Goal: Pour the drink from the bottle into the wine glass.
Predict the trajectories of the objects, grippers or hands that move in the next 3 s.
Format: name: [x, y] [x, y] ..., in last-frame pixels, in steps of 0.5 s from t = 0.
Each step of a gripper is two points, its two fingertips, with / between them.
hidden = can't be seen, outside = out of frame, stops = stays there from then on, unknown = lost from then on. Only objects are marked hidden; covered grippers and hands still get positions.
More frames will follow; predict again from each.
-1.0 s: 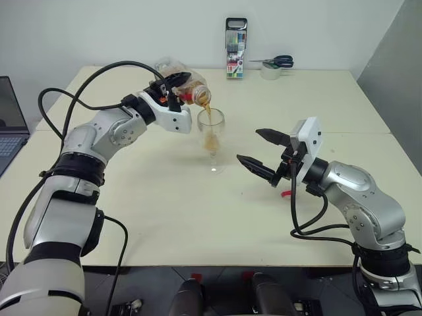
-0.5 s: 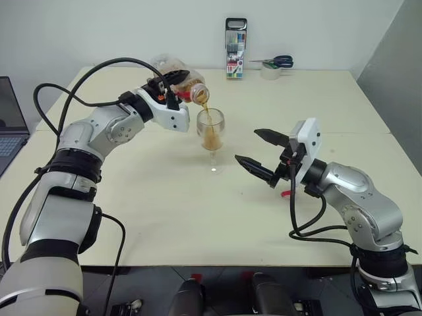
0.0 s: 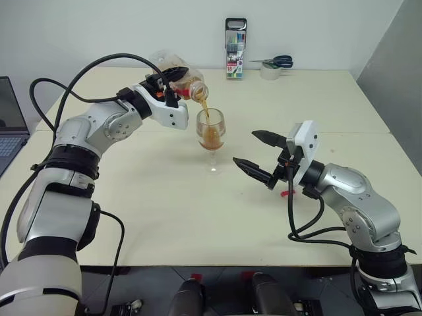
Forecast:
clear plastic drink bottle: [178, 75] [178, 71] [179, 70] [179, 72] [176, 83] [149, 126] [140, 142]
left gripper: [189, 68]/[176, 84] [189, 63]/[176, 80] [190, 63]/[177, 79] [189, 63]/[177, 80] [180, 73]/[167, 87] [157, 119]/[133, 121] [151, 139]/[123, 136]
right gripper: [251, 132]/[233, 158] [250, 134]/[231, 160] [250, 134]/[231, 160] [250, 134]/[231, 160] [248, 131]/[229, 157] [230, 142]/[214, 172] [222, 148]/[208, 179]

